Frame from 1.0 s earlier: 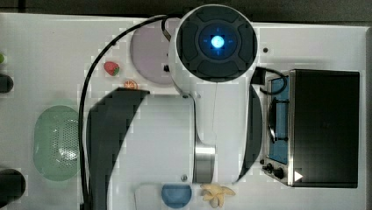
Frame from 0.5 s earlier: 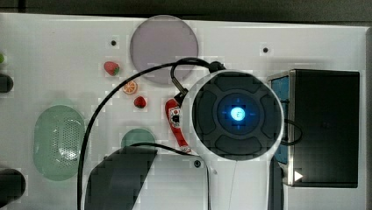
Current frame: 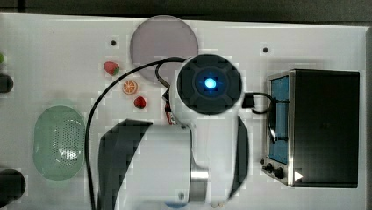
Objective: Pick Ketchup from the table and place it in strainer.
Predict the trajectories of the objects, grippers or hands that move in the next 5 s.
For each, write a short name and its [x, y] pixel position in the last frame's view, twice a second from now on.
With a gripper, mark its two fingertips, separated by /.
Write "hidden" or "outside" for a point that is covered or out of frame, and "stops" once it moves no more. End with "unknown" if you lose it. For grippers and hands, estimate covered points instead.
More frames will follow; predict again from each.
red ketchup bottle: [178, 123] hidden [178, 123] [178, 123] hidden [171, 115] [146, 106] [89, 125] [51, 139] hidden hidden
gripper: [206, 128]/[177, 105] [196, 120]/[168, 116] [195, 116]/[169, 118] [190, 119]/[167, 122] [186, 126]/[169, 128] [187, 113]/[169, 114] [166, 108]/[143, 109] [98, 126]/[75, 126] [57, 145]/[34, 144] [72, 144]/[45, 139] [92, 142]/[65, 134]

